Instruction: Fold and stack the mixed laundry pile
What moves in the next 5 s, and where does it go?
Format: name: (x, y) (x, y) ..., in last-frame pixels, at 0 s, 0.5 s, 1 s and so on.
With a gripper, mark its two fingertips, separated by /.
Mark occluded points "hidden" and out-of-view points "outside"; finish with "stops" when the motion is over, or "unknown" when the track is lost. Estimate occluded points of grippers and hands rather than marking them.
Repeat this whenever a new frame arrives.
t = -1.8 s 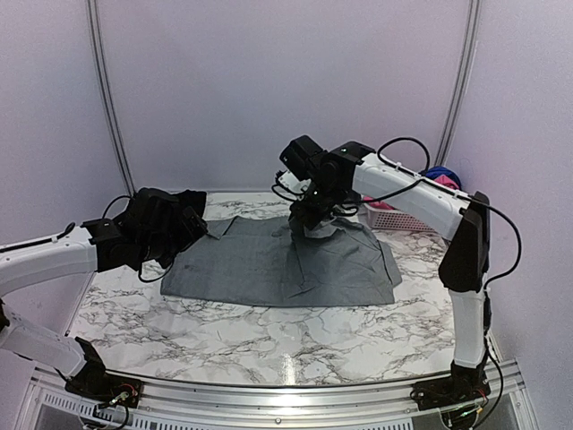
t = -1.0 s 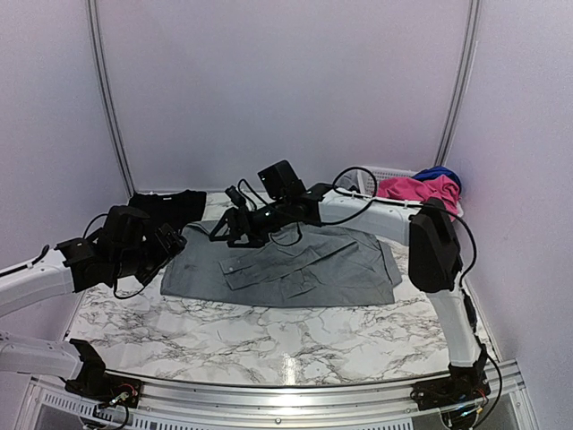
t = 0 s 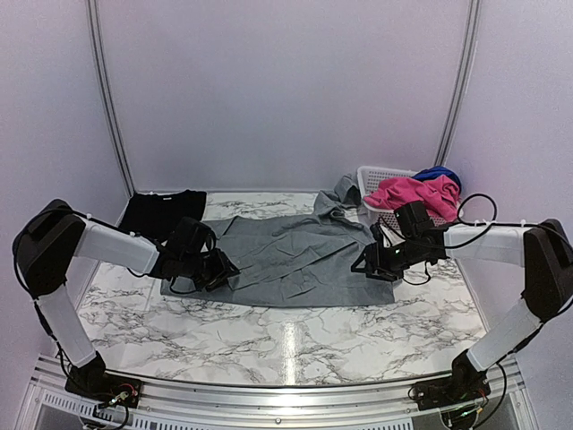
grey button-up shirt: (285, 262) (285, 261) (285, 260) (285, 260) (286, 261) (288, 262) (286, 272) (282, 288) (278, 303) (278, 312) (278, 314)
robot's left gripper: (227, 280)/(238, 272) (223, 279)/(234, 270) (235, 272)/(242, 266) (232, 249)/(232, 249) (204, 255)/(204, 255) (187, 271)/(204, 264) (198, 277)/(209, 274) (177, 327)/(188, 323) (185, 304)/(200, 300) (177, 326)/(190, 322) (185, 273)/(219, 270)
robot's right gripper: (352, 268)/(366, 274) (352, 277)/(365, 281) (351, 279)/(363, 283) (352, 279)/(364, 283) (359, 284)/(371, 286) (363, 275)/(374, 277) (346, 272)/(355, 274) (358, 324)/(368, 325) (344, 291)/(354, 293) (360, 319)/(369, 320) (341, 245)/(363, 248)

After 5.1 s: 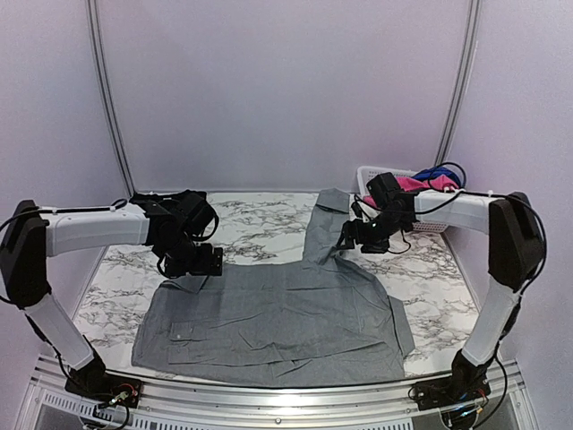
grey button-up shirt: (278, 314) (278, 312) (274, 311) (269, 309) (264, 307) (263, 307) (263, 305) (265, 301) (261, 310) (277, 303) (283, 297)
robot's left gripper: (186, 273)/(221, 272) (178, 278)/(211, 283) (141, 257)/(170, 260) (152, 256)/(178, 259) (158, 257)/(183, 260) (150, 259)/(171, 263) (158, 261)/(170, 266) (166, 261)/(166, 261) (168, 270)/(168, 270) (190, 291)/(190, 291) (197, 250)/(197, 250)
robot's right gripper: (338, 247)/(361, 250) (346, 250)/(362, 247) (347, 233)/(364, 229) (338, 220)/(353, 224) (336, 229)/(341, 230) (327, 188)/(327, 188) (312, 191)/(312, 191) (317, 173)/(317, 173) (315, 244)/(315, 244) (337, 294)/(337, 294) (359, 228)/(359, 228)

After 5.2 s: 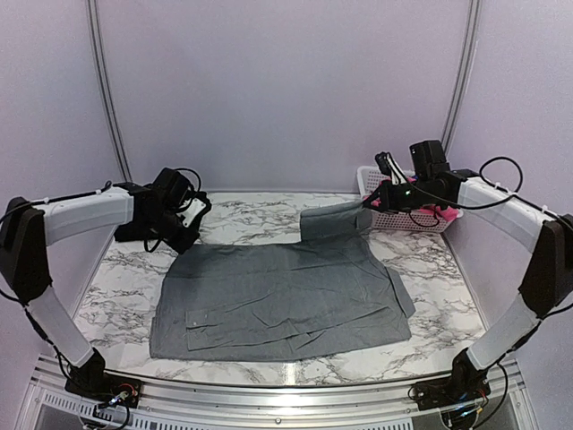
grey button-up shirt: (283, 295) (281, 303) (281, 312) (282, 312) (285, 308) (284, 307) (284, 307) (286, 302) (285, 304) (282, 309) (279, 313)
robot's left gripper: (191, 245)/(191, 245) (183, 273)/(183, 274) (180, 281)/(184, 289) (179, 267)/(187, 278) (191, 300)/(196, 313) (190, 303)/(193, 309) (189, 301)/(190, 304) (188, 293)/(188, 293) (178, 275)/(178, 275) (174, 279)/(178, 289) (165, 213)/(191, 241)
robot's right gripper: (364, 205)/(365, 205) (386, 238)/(386, 238) (376, 294)/(376, 294) (371, 254)/(371, 254) (379, 234)/(380, 234) (378, 234)/(379, 234) (378, 234)/(378, 234) (380, 214)/(380, 214) (386, 215)/(386, 215) (382, 278)/(382, 278) (372, 290)/(393, 289)

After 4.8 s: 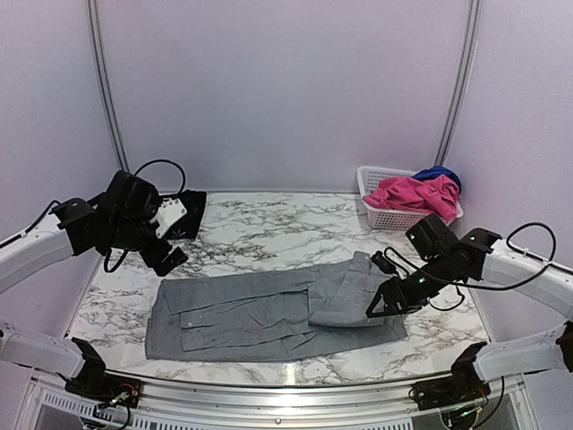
robot's left gripper: (166, 228)/(187, 259) (161, 184)/(195, 198) (155, 175)/(191, 184) (159, 178)/(196, 187) (188, 184)/(219, 198) (282, 243)/(299, 281) (324, 283)/(324, 283) (359, 339)/(359, 339) (372, 354)/(372, 354) (262, 290)/(262, 290) (220, 289)/(220, 289)
robot's right gripper: (367, 314)/(382, 313) (381, 256)/(400, 260) (383, 258)/(397, 264) (380, 263)/(385, 266) (371, 231)/(371, 231) (337, 272)/(337, 271) (335, 280)/(338, 271) (367, 221)/(386, 211) (355, 232)/(374, 226) (350, 246)/(369, 239) (346, 275)/(359, 272)

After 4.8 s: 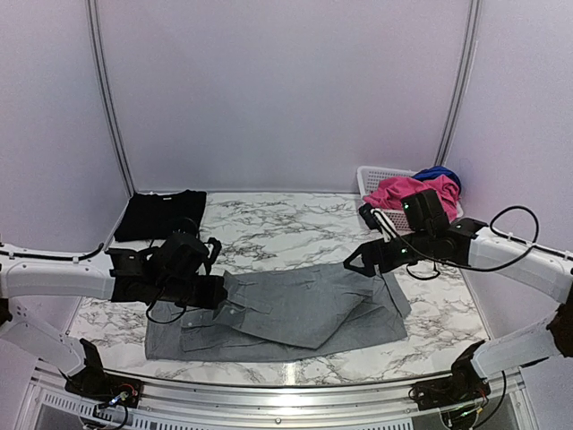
grey button-up shirt: (278, 314) (278, 313) (276, 312) (267, 306) (256, 295) (244, 281) (248, 290) (271, 295) stops
robot's left gripper: (226, 295)/(226, 295) (210, 292)/(210, 292) (187, 292)/(208, 293) (213, 290)/(228, 293) (180, 282)/(199, 280) (203, 290)/(213, 292) (234, 316)/(235, 316) (266, 310)/(279, 311) (206, 319)/(228, 314) (194, 355)/(206, 350) (217, 360)/(222, 358)
robot's right gripper: (345, 264)/(364, 258) (349, 285)/(362, 283) (343, 260)/(355, 258) (334, 303)/(345, 301) (297, 254)/(309, 249) (301, 230)/(314, 226) (308, 251)/(318, 250) (306, 230)/(317, 230) (310, 288)/(321, 288) (310, 360)/(323, 362) (309, 363)/(313, 364)

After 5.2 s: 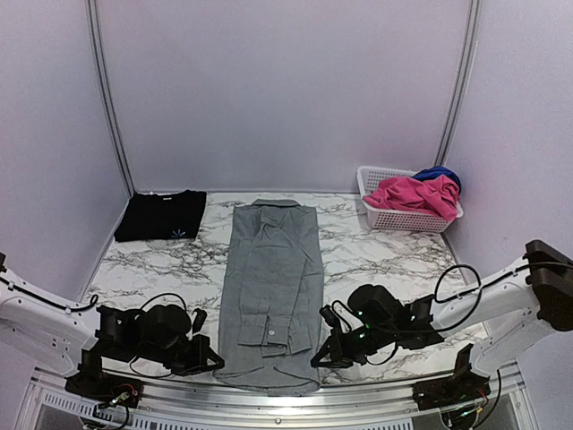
grey button-up shirt: (273, 298) (276, 288) (280, 261) (282, 254) (284, 250) (284, 250) (284, 250) (287, 258) (290, 263) (292, 266) (295, 268)
robot's left gripper: (223, 365)/(223, 365) (229, 319)/(229, 319) (235, 260)/(235, 260) (242, 265)/(242, 265) (244, 263)/(253, 255) (220, 227)/(243, 210) (278, 284)/(299, 271) (268, 302)/(287, 288) (278, 281)/(297, 265) (254, 306)/(273, 289) (268, 254)/(289, 241)
robot's right gripper: (311, 363)/(312, 363) (319, 313)/(319, 314) (320, 246)/(320, 246) (315, 247)/(315, 247) (316, 236)/(326, 244) (317, 220)/(327, 227) (300, 263)/(305, 272) (312, 285)/(317, 292) (300, 271)/(307, 282) (319, 299)/(325, 310) (303, 236)/(308, 246)

